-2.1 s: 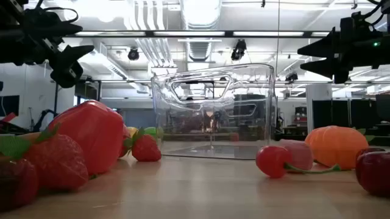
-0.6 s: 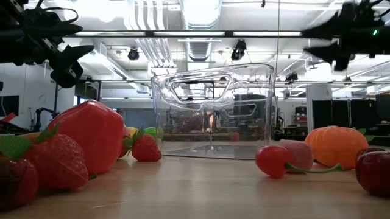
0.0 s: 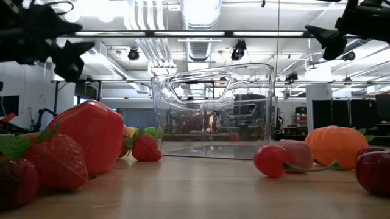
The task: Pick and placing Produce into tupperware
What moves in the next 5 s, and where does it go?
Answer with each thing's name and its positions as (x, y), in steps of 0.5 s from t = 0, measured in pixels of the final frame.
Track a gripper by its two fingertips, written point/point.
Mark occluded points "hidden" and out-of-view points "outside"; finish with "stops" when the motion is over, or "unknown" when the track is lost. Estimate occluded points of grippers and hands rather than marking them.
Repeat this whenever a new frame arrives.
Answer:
robot's left gripper: (97, 51)/(87, 38) (97, 35)/(101, 27) (82, 56)/(92, 50) (120, 39)/(127, 35) (88, 83)/(95, 85) (92, 99)/(95, 101) (92, 113)/(89, 114) (98, 118)/(94, 118) (104, 119)/(99, 119) (103, 128)/(98, 130) (103, 117)/(99, 119)
robot's right gripper: outside/(302, 26) (258, 41)/(272, 53) (254, 62)/(271, 67) (255, 70)/(272, 74) (256, 67)/(272, 70) stops

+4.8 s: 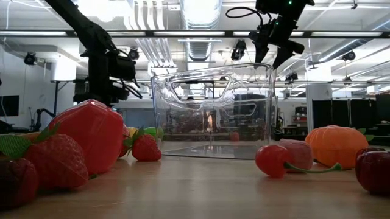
robot's left gripper: (101, 125)/(96, 127) (93, 113)/(90, 115) (93, 112)/(94, 116) (90, 114)/(96, 117) (84, 111)/(89, 113) (97, 110)/(103, 115) (85, 121)/(92, 126) (86, 128)/(90, 133) (84, 134)/(86, 138) (87, 130)/(89, 133) (147, 75)/(148, 67)

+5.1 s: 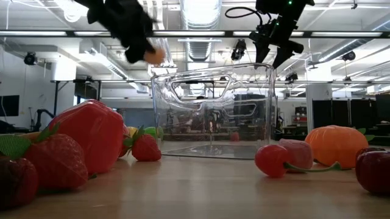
peach-colored toy fruit: (154, 55) (190, 50) (212, 67) (221, 99) (230, 133) (233, 133) (226, 133) (228, 133) (229, 133) (232, 134) (234, 134)
robot's left gripper: (158, 61)/(157, 51) (194, 65)/(191, 54) (212, 80)/(213, 68) (219, 80)/(222, 60) (192, 51)/(192, 24) (134, 66)/(131, 41) (98, 103)/(95, 90) (102, 98)/(98, 91) (103, 98)/(100, 92) (105, 98)/(102, 93) (108, 97)/(105, 93)
robot's right gripper: (258, 68)/(272, 70) (263, 57)/(275, 62) (281, 38)/(294, 47) (292, 32)/(305, 43) (288, 31)/(299, 42) (283, 52)/(299, 57) (298, 93)/(321, 92) (310, 120)/(340, 121) (318, 132)/(348, 133) (318, 138)/(341, 139) (319, 138)/(338, 139)

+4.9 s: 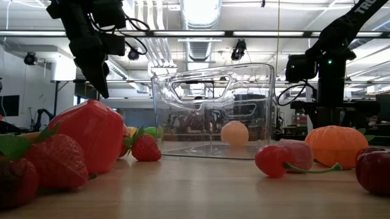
peach-colored toy fruit: (235, 134) (232, 134) (230, 133) (223, 134) (216, 134) stops
small round red fruit: hidden (300, 115) (250, 64) (254, 99) (257, 134) stops
robot's right gripper: (319, 138)/(338, 139) (287, 112)/(303, 116) (240, 63)/(251, 75) (238, 68)/(256, 77) (306, 78)/(333, 77) (329, 125)/(361, 124) (330, 145)/(363, 145) (333, 146)/(355, 145) (343, 147)/(355, 146) (301, 101)/(311, 104) (234, 61)/(246, 71)

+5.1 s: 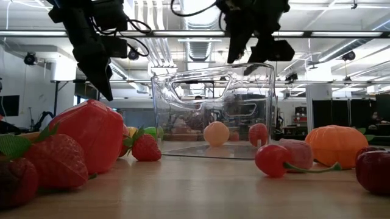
green toy watermelon: hidden hidden hidden hidden hidden hidden hidden hidden (148, 58) (190, 55) (212, 79)
robot's left gripper: (111, 100)/(108, 97) (111, 101)/(110, 98) (92, 128)/(101, 127) (107, 115)/(119, 111) (100, 130)/(112, 130) (92, 129)/(103, 130) (90, 133)/(100, 135) (93, 130)/(101, 132) (147, 65)/(151, 55) (191, 66)/(190, 53) (208, 81)/(216, 62)
robot's right gripper: (231, 65)/(245, 76) (234, 38)/(255, 50) (253, 40)/(274, 48) (259, 45)/(280, 51) (260, 46)/(279, 51) (260, 46)/(279, 51) (260, 46)/(279, 51) (260, 47)/(279, 51) (260, 47)/(279, 51) (281, 21)/(300, 28) (293, 20)/(310, 25)

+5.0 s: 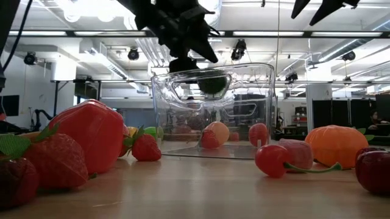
toy strawberry: (209, 139) (195, 140) (181, 141) (175, 141) stops
green toy watermelon: (212, 79) (224, 100) (235, 122) (240, 130) stops
robot's left gripper: (208, 81)/(216, 62) (147, 78)/(143, 71) (110, 117)/(98, 118) (112, 123)/(100, 125) (108, 130)/(98, 131) (109, 135)/(102, 137) (106, 139)/(100, 143) (104, 141)/(100, 144) (138, 110)/(137, 109) (116, 115)/(114, 115) (112, 122)/(107, 123)
robot's right gripper: (293, 20)/(310, 25) (296, 19)/(313, 24) (295, 21)/(311, 25) (293, 25)/(310, 29) (294, 28)/(310, 31) (294, 28)/(310, 30) stops

